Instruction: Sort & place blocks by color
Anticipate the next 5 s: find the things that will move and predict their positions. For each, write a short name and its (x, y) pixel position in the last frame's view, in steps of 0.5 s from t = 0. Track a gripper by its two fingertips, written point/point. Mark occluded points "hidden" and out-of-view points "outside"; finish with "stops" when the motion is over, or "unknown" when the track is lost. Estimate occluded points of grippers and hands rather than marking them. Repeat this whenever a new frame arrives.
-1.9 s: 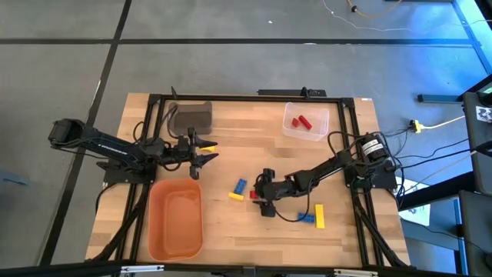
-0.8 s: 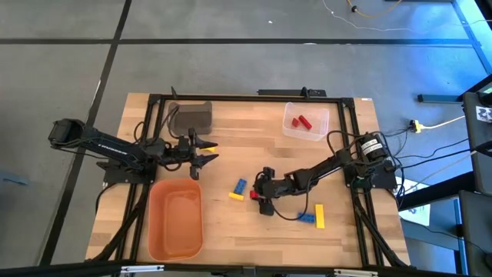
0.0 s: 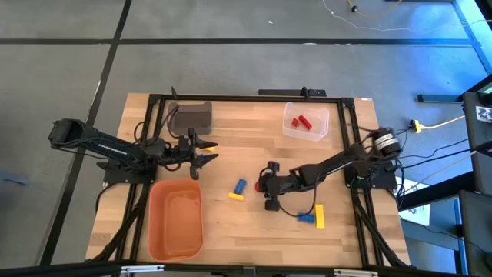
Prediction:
small red block: (259, 187) (287, 145) (310, 120) (314, 118) (309, 122) (305, 126) (302, 129) stops
robot's left gripper: (218, 145)/(219, 154) (218, 145)/(219, 154) (218, 144)/(219, 154) (217, 142)/(219, 151) (217, 142)/(219, 151) (217, 142)/(219, 151) (217, 142)/(219, 152) (217, 143)/(219, 152) (209, 135)/(214, 141) (213, 141)/(218, 148) (210, 143)/(214, 150)
robot's right gripper: (257, 189)/(258, 183) (285, 142)/(288, 137) (303, 123)/(307, 119) (312, 116)/(318, 114) (303, 125)/(308, 123) (299, 126)/(308, 122) (288, 140)/(289, 131) (293, 147)/(292, 136) stops

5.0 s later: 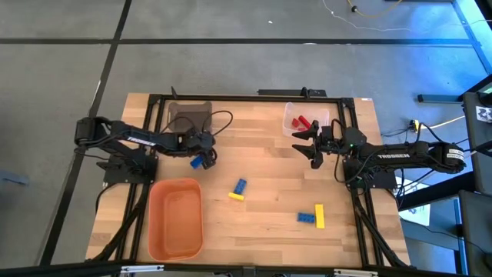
stepped yellow block: hidden hidden (204, 151) hidden hidden hidden (229, 146) (224, 147) (238, 152) (250, 158) (252, 161)
robot's left gripper: (211, 143)/(214, 150) (205, 142)/(208, 150) (198, 140)/(197, 148) (202, 144)/(200, 152) (200, 145)/(198, 151) (208, 139)/(208, 141) (232, 145)/(232, 147) (226, 141)/(226, 143) (241, 153)/(242, 154) (252, 157)/(252, 158) (253, 158)/(253, 160)
robot's right gripper: (292, 145)/(292, 135) (292, 145)/(291, 135) (292, 146)/(291, 136) (292, 146)/(291, 135) (292, 146)/(291, 135) (292, 146)/(291, 135) (292, 145)/(291, 135) (292, 148)/(291, 138) (277, 170)/(274, 157) (260, 169)/(258, 156) (253, 164)/(253, 151)

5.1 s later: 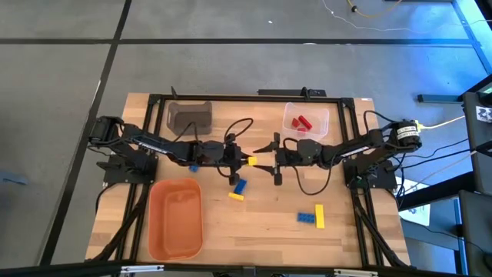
stepped yellow block: (252, 161) (254, 161) (254, 161) (259, 158) (272, 152) (286, 146) (287, 145) (282, 152) (248, 183) (213, 209) (197, 218)
robot's left gripper: (253, 159)/(254, 161) (255, 159)/(255, 161) (255, 159)/(255, 160) (255, 158)/(255, 162) (241, 151)/(242, 159) (218, 141)/(220, 148) (217, 140)/(219, 147) (217, 140)/(219, 147) (215, 134)/(217, 141) stops
robot's right gripper: (253, 165)/(253, 152) (253, 167)/(253, 153) (253, 167)/(252, 156) (253, 165)/(252, 158) (258, 162)/(258, 155) (287, 147)/(288, 140) (287, 148)/(289, 141) (286, 153)/(287, 146) (251, 186)/(248, 179) (209, 217)/(205, 209) (197, 220)/(193, 212)

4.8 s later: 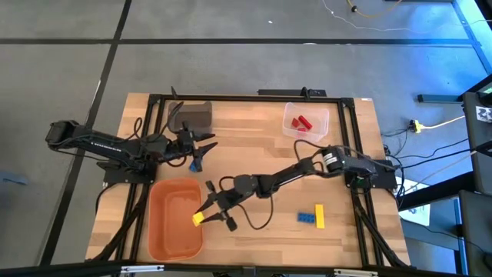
stepped yellow block: (198, 219) (196, 216) (167, 222) stops
robot's left gripper: (215, 135)/(218, 142) (215, 135)/(218, 142) (215, 135)/(218, 142) (215, 136)/(218, 143) (215, 136)/(218, 143) (217, 139)/(218, 146) (217, 139)/(218, 146) (223, 158)/(223, 165) (248, 183)/(246, 193) (242, 187)/(239, 196) (239, 192)/(236, 201)
robot's right gripper: (200, 221)/(196, 214) (197, 220)/(194, 212) (196, 219)/(192, 203) (203, 219)/(196, 203) (253, 171)/(253, 154) (282, 159)/(282, 144) (284, 158)/(285, 142) stops

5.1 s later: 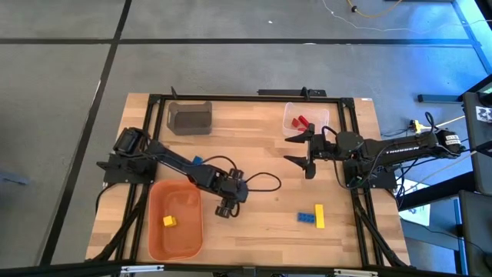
robot's left gripper: (240, 193)/(237, 202) (238, 194)/(235, 203) (238, 193)/(236, 202) (240, 192)/(237, 200) (244, 193)/(240, 202) (244, 196)/(240, 204) (243, 199)/(239, 206) (242, 198)/(241, 202) (248, 200)/(246, 203) (235, 170)/(235, 172) (212, 148)/(213, 150)

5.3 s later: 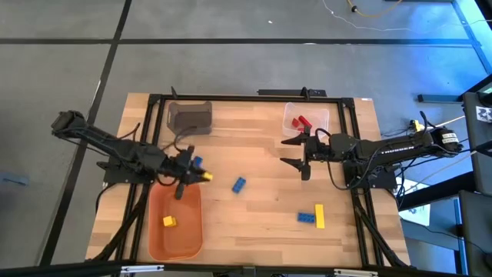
long yellow block: (206, 175) (188, 212) hidden hidden (186, 231) stops
robot's left gripper: (211, 176)/(210, 179) (191, 212)/(191, 214) (189, 223)/(189, 228) (191, 219)/(190, 230) (196, 181)/(196, 192) (220, 163)/(219, 175) (218, 150)/(221, 160) (204, 147)/(211, 153) (198, 156)/(205, 160) stops

